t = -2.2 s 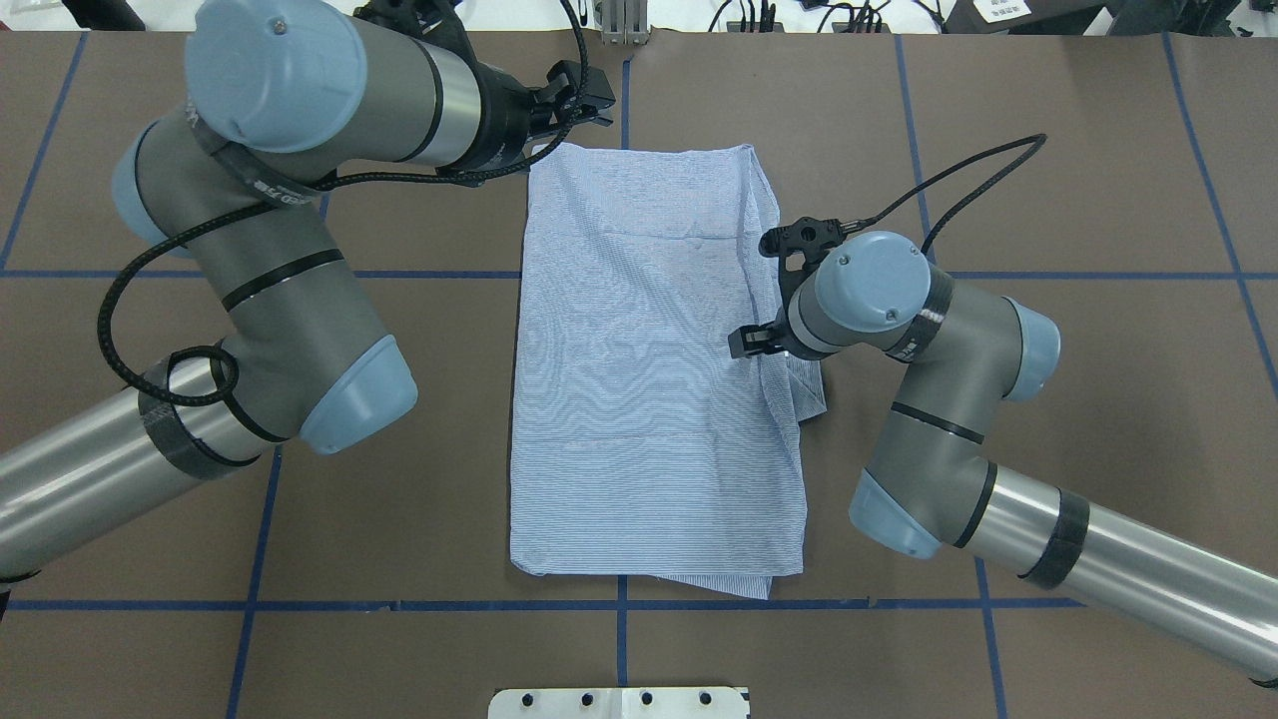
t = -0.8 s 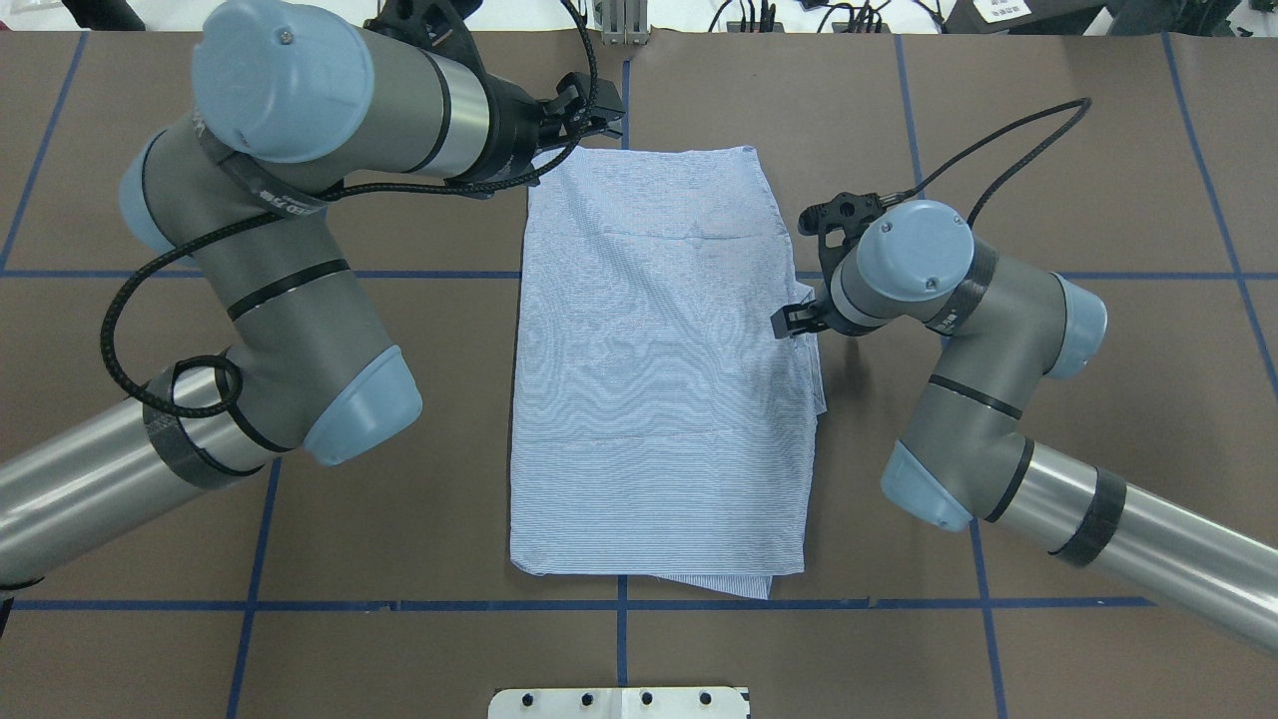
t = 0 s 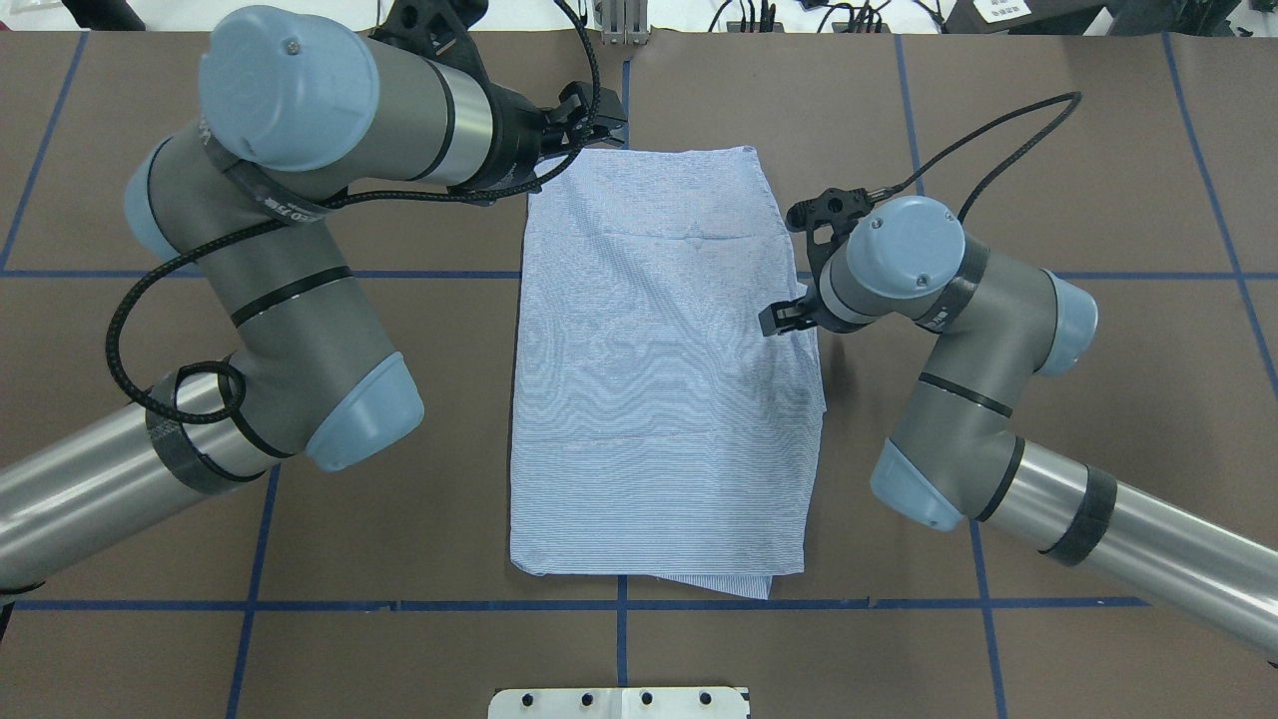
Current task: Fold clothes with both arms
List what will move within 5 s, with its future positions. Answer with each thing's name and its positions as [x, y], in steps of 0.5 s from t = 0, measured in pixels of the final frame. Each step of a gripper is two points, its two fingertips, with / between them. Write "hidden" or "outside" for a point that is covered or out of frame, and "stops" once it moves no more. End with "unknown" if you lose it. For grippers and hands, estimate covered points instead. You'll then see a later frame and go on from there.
robot's left gripper: [540, 179]/[616, 136] [541, 179]/[617, 137] [541, 180]/[617, 138] [542, 183]/[617, 141] [545, 201]/[620, 161] [526, 288]/[599, 252] [512, 420]/[581, 384] [511, 517]/[579, 478] [501, 545]/[569, 508] [501, 568]/[566, 535] [506, 572]/[565, 543]
robot's right gripper: [782, 328]/[849, 310] [781, 333]/[847, 315] [795, 335]/[863, 317] [813, 327]/[881, 308] [816, 320]/[885, 301] [800, 329]/[874, 310] [804, 355]/[884, 348] [793, 373]/[874, 373] stops

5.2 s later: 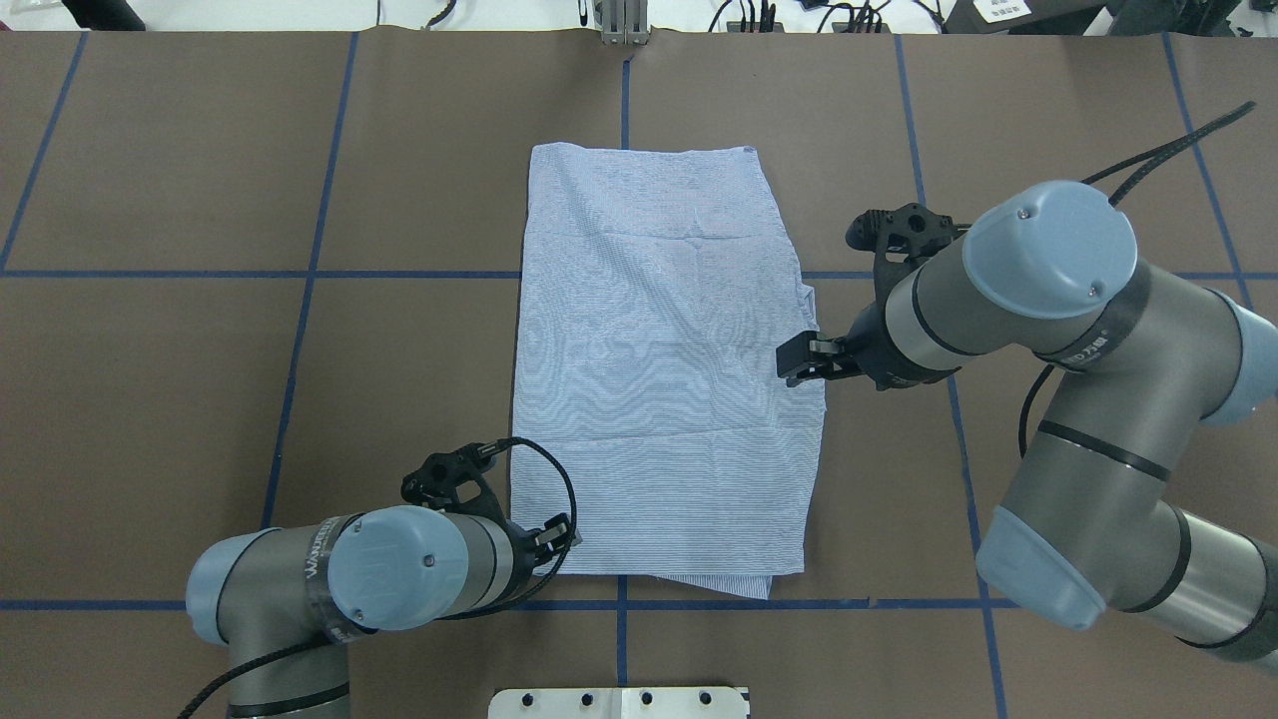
robot's left gripper: [508, 569]/[563, 542] [514, 554]/[555, 533] [526, 541]/[539, 534] stops
robot's right gripper: [792, 380]/[873, 380] [791, 380]/[873, 380] [790, 382]/[871, 383] [758, 425]/[839, 440] [727, 494]/[802, 532] [718, 553]/[788, 599] [728, 560]/[796, 603] [728, 553]/[796, 596] [724, 550]/[792, 591] stops

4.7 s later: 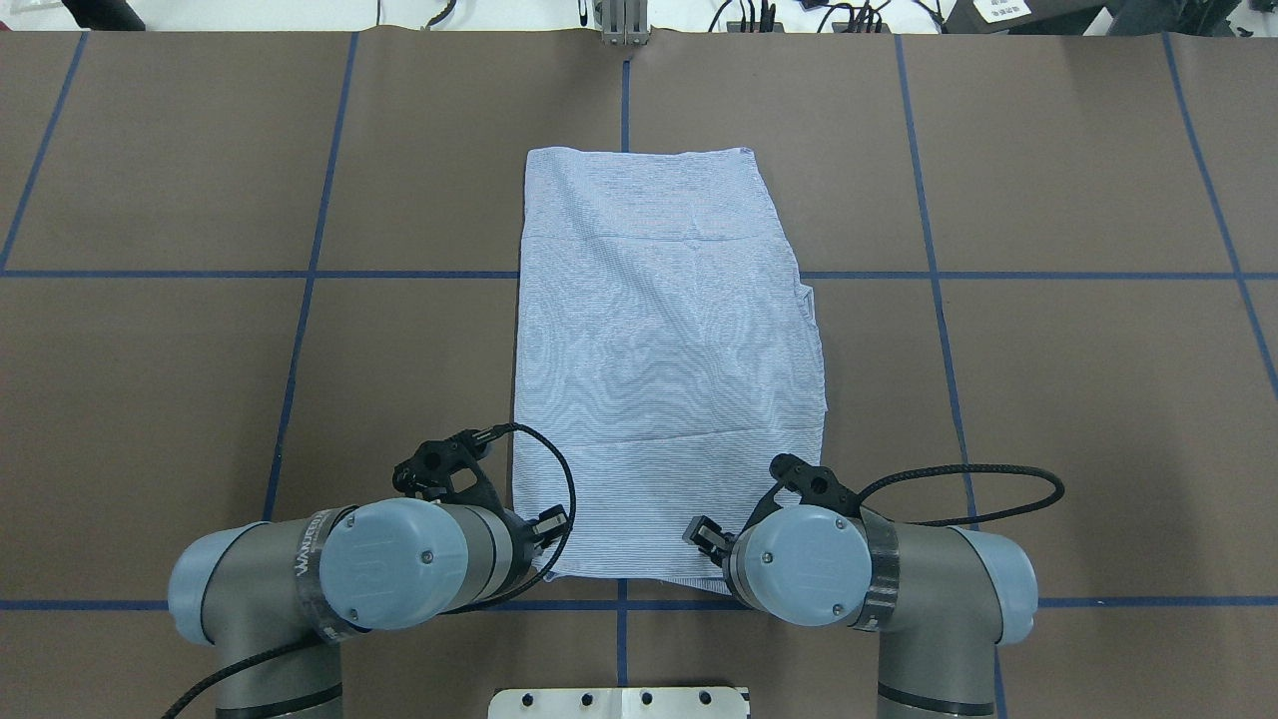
light blue striped shirt: [661, 369] [661, 369] [661, 369] [661, 369] [661, 369] [657, 401] [649, 454] [644, 492] [638, 468] [633, 424] [633, 395]
robot's left gripper: [533, 543]/[535, 542] [534, 544]/[536, 543] [534, 544]/[536, 543] [534, 543]/[535, 542] [534, 543]/[535, 542] [536, 544]/[538, 543] [521, 603]/[523, 602] [512, 689]/[515, 688] [490, 640]/[492, 639] [478, 499]/[480, 498] [473, 402]/[475, 401]
robot's right gripper: [716, 548]/[783, 589] [719, 556]/[787, 597] [720, 565]/[788, 606] [726, 560]/[772, 588] [747, 558]/[749, 560] [743, 553]/[746, 555] [762, 599]/[765, 601] [761, 684]/[765, 686] [733, 585]/[736, 587] [723, 467]/[726, 469] [719, 388]/[723, 390]

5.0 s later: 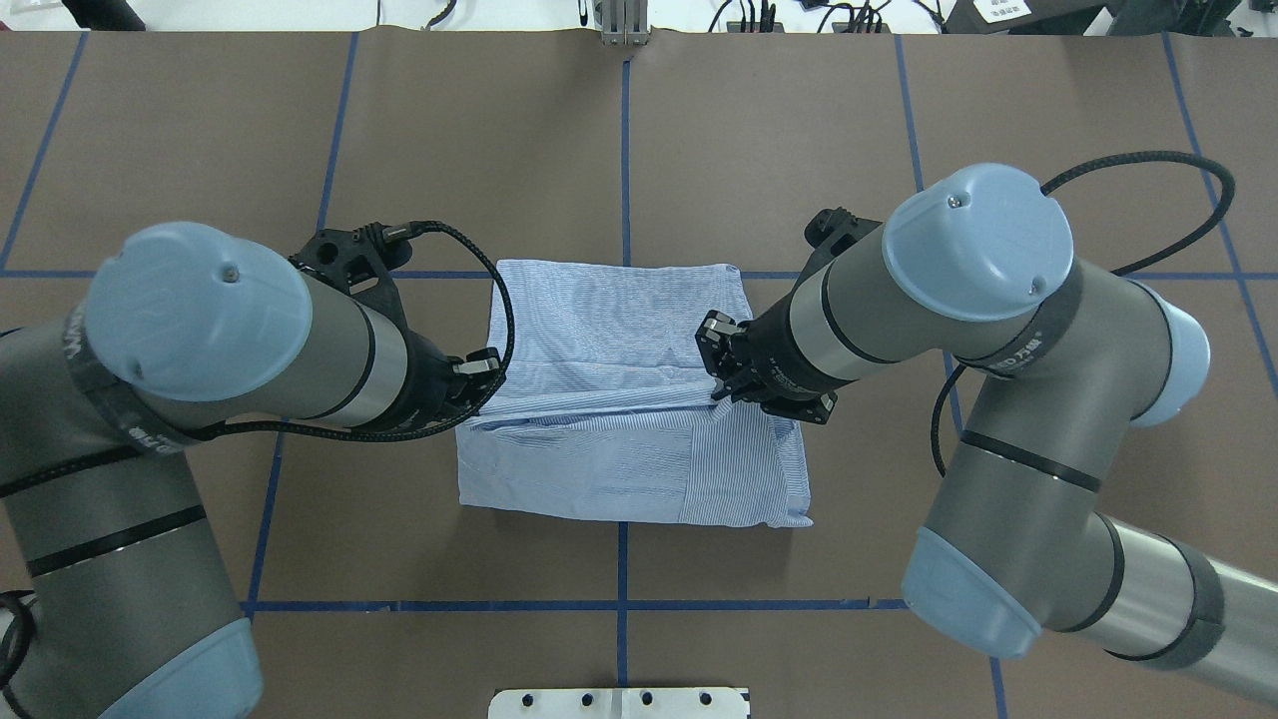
light blue striped shirt: [633, 395] [633, 390] [620, 372] [609, 354] [613, 339] stops
robot's left gripper: [469, 407]/[472, 406] [505, 352]/[507, 352] [505, 301]/[507, 300] [504, 269]/[505, 268] [510, 253]/[511, 253] [504, 233]/[523, 222] [428, 194]/[492, 151] [366, 184]/[435, 145] [354, 181]/[424, 143] stops
robot's right gripper: [720, 395]/[723, 397] [699, 344]/[702, 346] [689, 309]/[692, 310] [674, 293]/[677, 294] [679, 273]/[682, 275] [669, 254]/[698, 273] [643, 217]/[707, 261] [603, 269]/[674, 296] [621, 329]/[693, 347] [655, 395]/[731, 410] [658, 408]/[733, 422]

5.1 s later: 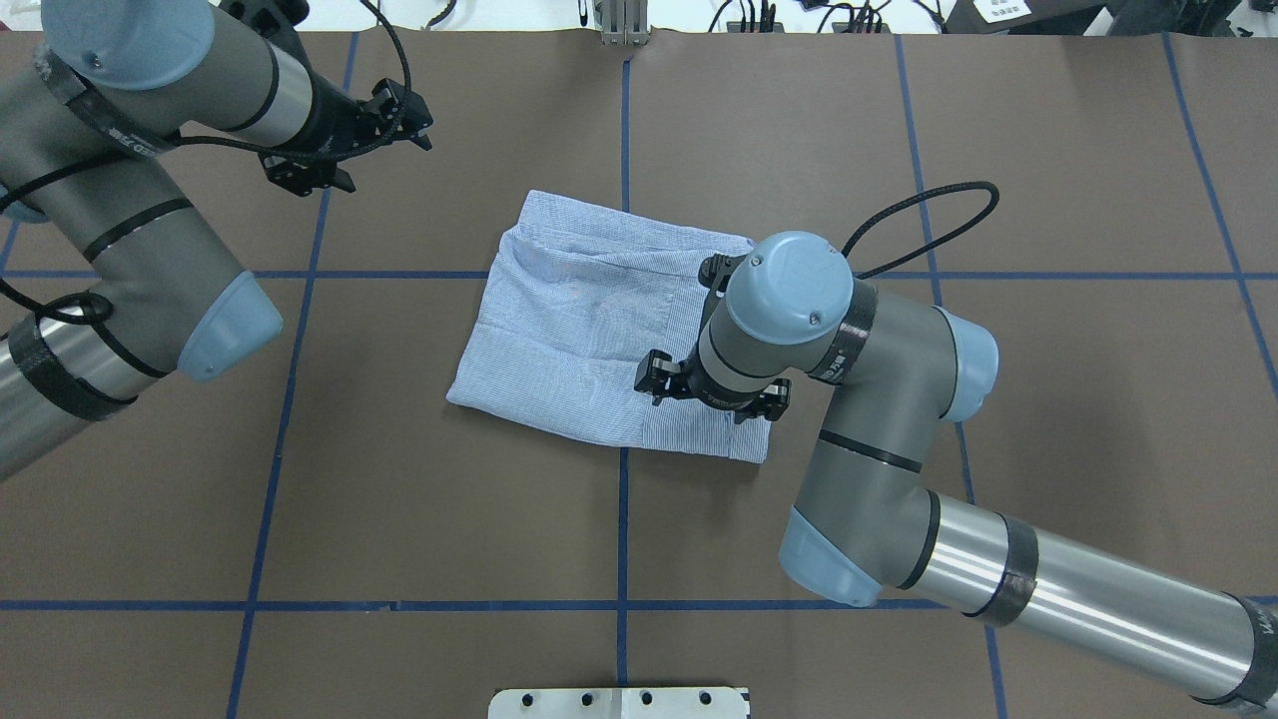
robot's left gripper: [354, 181]/[424, 143] [355, 182]/[425, 145] [356, 182]/[426, 145] [333, 187]/[406, 158] [165, 175]/[248, 173] outside outside outside outside outside outside
robot's right gripper: [661, 403]/[735, 417] [679, 394]/[751, 407] [684, 400]/[756, 413] [717, 323]/[791, 338] [839, 244]/[922, 243] [1036, 210]/[1120, 194] [1252, 218]/outside outside outside outside outside

